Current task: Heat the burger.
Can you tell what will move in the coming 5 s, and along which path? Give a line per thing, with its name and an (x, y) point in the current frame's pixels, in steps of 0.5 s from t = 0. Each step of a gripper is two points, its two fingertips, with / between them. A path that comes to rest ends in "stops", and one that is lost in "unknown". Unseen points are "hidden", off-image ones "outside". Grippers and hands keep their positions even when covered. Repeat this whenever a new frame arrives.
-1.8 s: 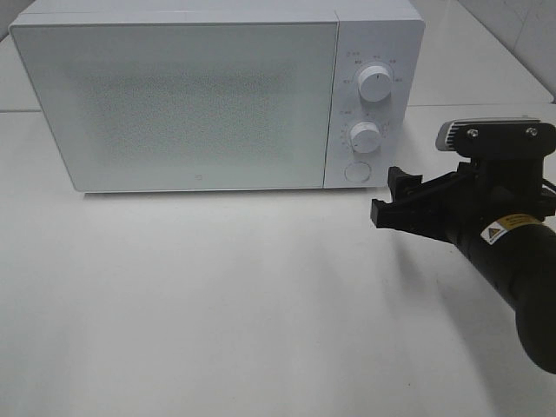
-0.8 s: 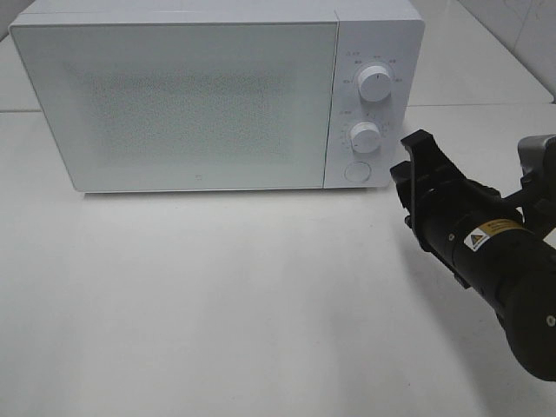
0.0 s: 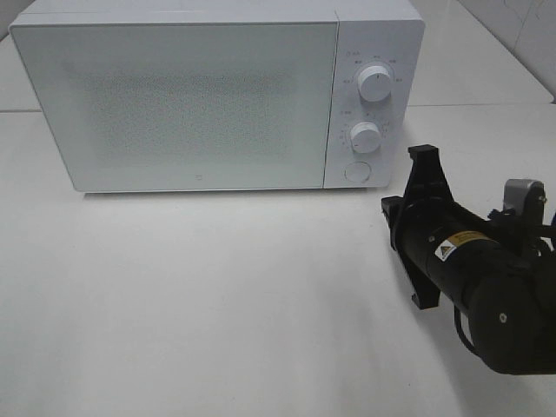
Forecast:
white microwave door: (186, 108) (186, 108) (186, 108) (186, 108) (183, 116) (181, 125) (178, 134) (118, 179) (76, 209) (61, 214) (55, 215)
right gripper: (387, 201)/(388, 206) (378, 191)/(378, 196) (368, 182)/(368, 187) (358, 172)/(358, 177) (357, 171)/(357, 176) (356, 169)/(356, 174) (354, 168)/(354, 173) (354, 167)/(354, 172) (348, 168)/(350, 174) (332, 174)/(339, 181) (333, 167)/(343, 183)

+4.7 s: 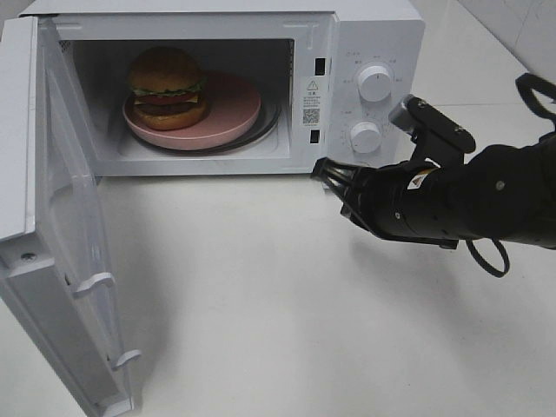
right gripper: (326, 176)/(334, 184) (338, 161)/(349, 183) (351, 146)/(363, 181) (351, 130)/(365, 177) (323, 109)/(341, 169) (262, 109)/(278, 156) (235, 110)/(248, 152) (220, 116)/(230, 153) (214, 126)/(220, 155) (216, 138)/(218, 149) (216, 144)/(218, 153)

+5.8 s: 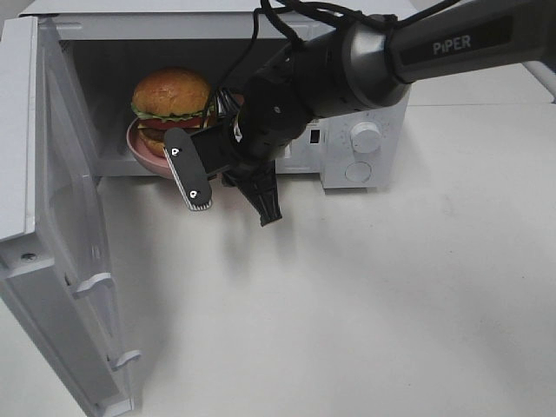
pink plate: (201, 137) (218, 156) (238, 174) (272, 186) (334, 207) (401, 217) (483, 202) (544, 189) hidden (554, 291) (554, 293)
burger: (174, 113) (189, 132) (206, 149) (234, 158) (296, 171) (365, 174) (453, 156) (524, 146) hidden hidden hidden
right gripper: (227, 162)/(228, 171) (253, 179)/(255, 188) (283, 196)/(284, 206) (331, 213)/(333, 223) (399, 240)/(401, 252) (469, 252)/(471, 264) (531, 233)/(533, 245) (554, 232)/(554, 243) (554, 262)/(554, 273) (554, 293)/(554, 304) (554, 307)/(554, 322)

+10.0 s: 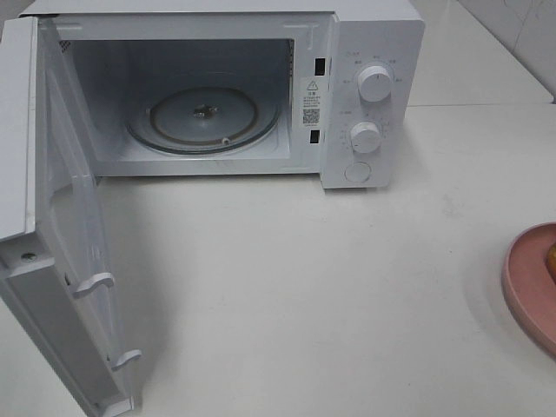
white microwave door: (55, 215) (55, 215) (55, 215) (55, 215) (55, 215) (60, 214) (100, 198) (154, 162) (176, 136) (183, 120) (185, 114)
left gripper: outside outside outside outside outside outside (53, 177)/(56, 186) (125, 162)/(129, 171) (188, 143)/(193, 150) (231, 119)/(236, 125) (257, 95)/(263, 101)

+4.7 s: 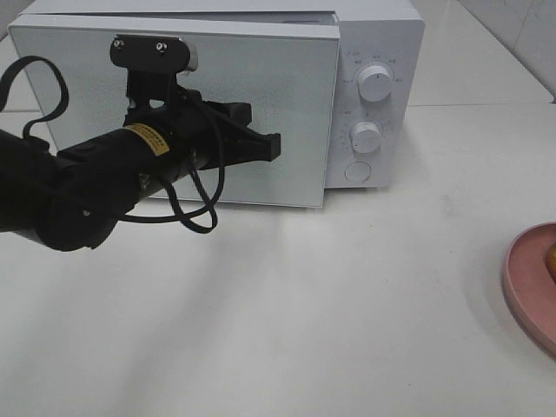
left gripper: (244, 108)/(250, 114) (265, 91)/(271, 97) (282, 91)/(289, 96) (277, 88)/(283, 92) (282, 108)/(289, 112) (304, 211)/(311, 214) (234, 257)/(242, 256) (144, 236)/(154, 231) outside outside outside

